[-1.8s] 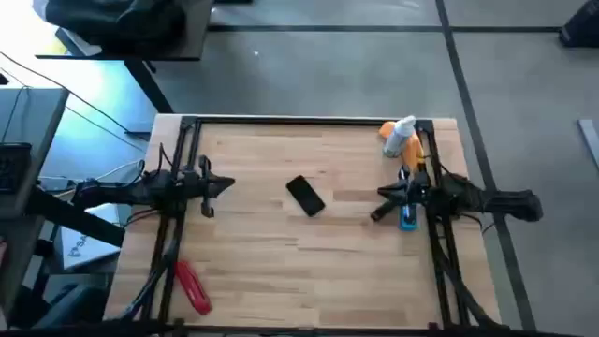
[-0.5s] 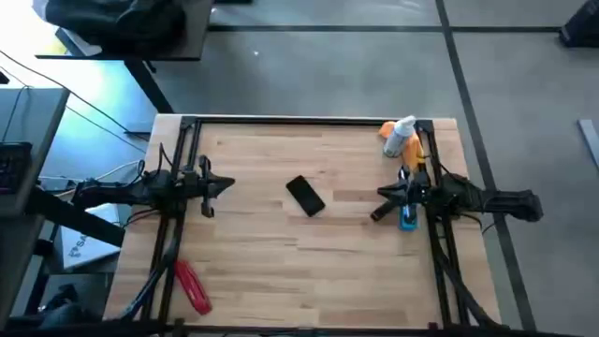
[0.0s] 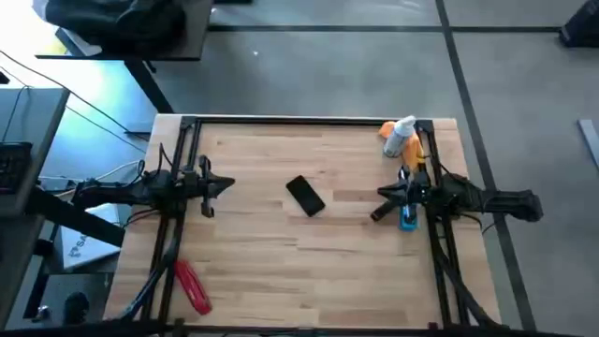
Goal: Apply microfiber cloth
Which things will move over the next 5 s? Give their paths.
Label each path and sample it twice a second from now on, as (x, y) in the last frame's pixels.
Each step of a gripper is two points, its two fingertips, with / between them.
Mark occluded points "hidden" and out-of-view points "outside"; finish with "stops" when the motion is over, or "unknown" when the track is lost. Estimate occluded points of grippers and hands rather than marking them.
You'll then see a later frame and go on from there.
left gripper: (235, 180)/(235, 182) (235, 180)/(235, 182) (235, 180)/(235, 182) (235, 180)/(235, 182) (234, 177)/(234, 178) (233, 175)/(233, 176) (234, 178)/(234, 180) (235, 182)/(235, 183) (239, 193)/(239, 195) (243, 204)/(243, 206) (248, 202)/(248, 205)
right gripper: (377, 190)/(377, 193) (377, 190)/(377, 193) (377, 190)/(377, 193) (378, 189)/(378, 192) (379, 183)/(379, 186) (378, 179)/(378, 182) (374, 179)/(374, 182) (371, 180)/(371, 183) (342, 188)/(339, 195) (314, 197)/(308, 208) (310, 199)/(300, 211)

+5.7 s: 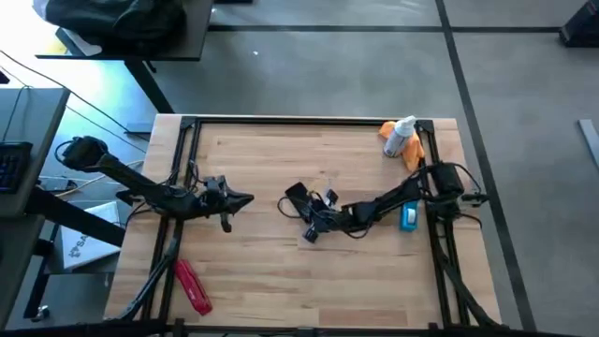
black smartphone: (304, 202) (299, 234) (299, 234) (298, 234) (297, 232) (296, 230) stops
left gripper: (254, 196)/(254, 198) (268, 202)/(268, 205) (279, 203)/(278, 206) (280, 203)/(279, 206) (283, 208)/(282, 211) stops
right gripper: (314, 199)/(299, 213) (308, 232)/(299, 246) (316, 238)/(305, 252) (314, 240)/(305, 253) (309, 238)/(303, 250) (305, 236)/(301, 247) (304, 239)/(305, 250) (304, 238)/(306, 249) (304, 240)/(306, 250) (299, 238)/(302, 247) (295, 233)/(299, 242)

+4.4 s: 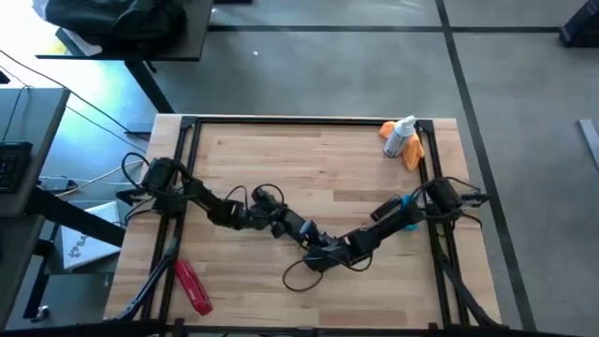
black smartphone: (296, 229) (295, 228) (296, 228) (300, 212) (293, 198) (280, 192) stops
left gripper: (285, 212)/(284, 214) (285, 212)/(284, 214) (283, 204)/(282, 207) (264, 210)/(264, 212) (235, 194)/(233, 208) (232, 182)/(232, 203) (246, 180)/(246, 203) (247, 177)/(246, 199) (247, 180)/(246, 204) stops
right gripper: (299, 239)/(303, 248) (296, 234)/(299, 243) (300, 234)/(302, 241) (305, 212)/(306, 217) (301, 197)/(301, 202) (288, 190)/(288, 195) (283, 185)/(283, 190) stops

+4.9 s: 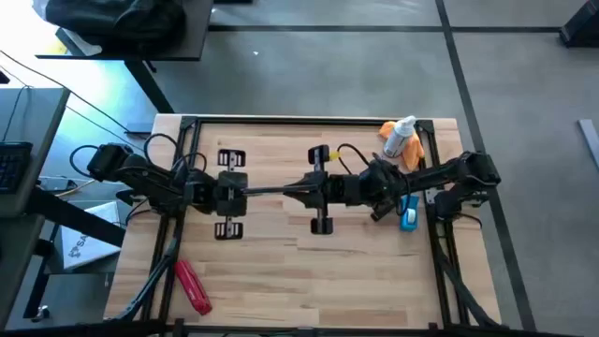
black smartphone: (276, 190) (275, 188) (275, 186) (276, 185) (271, 191) (265, 195) (262, 197) (259, 198) (261, 196) stops
left gripper: (248, 182)/(247, 206) (250, 181)/(250, 203) (249, 180)/(249, 197) (252, 182)/(252, 191) (255, 189)/(255, 194) (261, 193)/(261, 197) (270, 192)/(270, 197) (277, 192)/(277, 197) (279, 190)/(279, 195) stops
right gripper: (283, 188)/(283, 193) (282, 186)/(282, 191) (281, 185)/(281, 190) (281, 182)/(280, 191) (289, 177)/(286, 194) (320, 164)/(319, 183) (361, 145)/(366, 162) (389, 132)/(401, 147) (393, 131)/(410, 143) stops

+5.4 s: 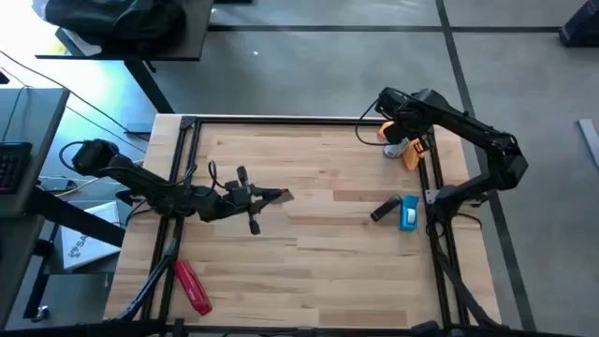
white spray bottle: (399, 140) (395, 140) (373, 151) (354, 197) (354, 229) (352, 236) (348, 226) (351, 226) (350, 226) (348, 226) (354, 228)
right gripper: (396, 134)/(408, 143) (393, 132)/(402, 144) (379, 142)/(384, 156) (361, 183)/(370, 196) (354, 216)/(367, 227) (350, 224)/(364, 233) (347, 214)/(361, 225) (345, 213)/(366, 219) (343, 212)/(363, 222) (341, 212)/(359, 226) (348, 212)/(361, 227)

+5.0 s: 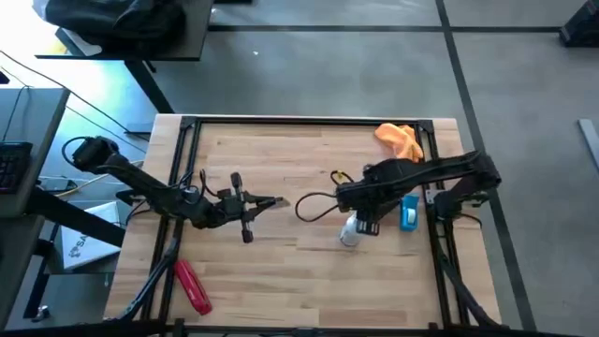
black smartphone: (257, 202) (258, 205) (258, 204) (259, 203) (259, 203) (260, 202) (267, 196) (286, 177) (303, 176) stops
white spray bottle: (354, 228) (355, 229) (355, 229) (345, 233) (336, 237) (328, 240) stops
left gripper: (275, 198)/(275, 203) (276, 200)/(276, 205) (276, 199)/(276, 204) (277, 199)/(277, 203) (277, 198)/(277, 203) (279, 197)/(279, 202) (284, 190)/(284, 195) (299, 169)/(299, 174) (317, 168)/(317, 172) stops
right gripper: (348, 212)/(361, 227) (363, 213)/(371, 229) (357, 217)/(363, 236) (350, 224)/(354, 242) (343, 231)/(344, 247) (339, 230)/(338, 246) (339, 205)/(340, 221) (321, 212)/(325, 218) (327, 215)/(328, 219) (326, 218)/(328, 221) (326, 221)/(328, 224)

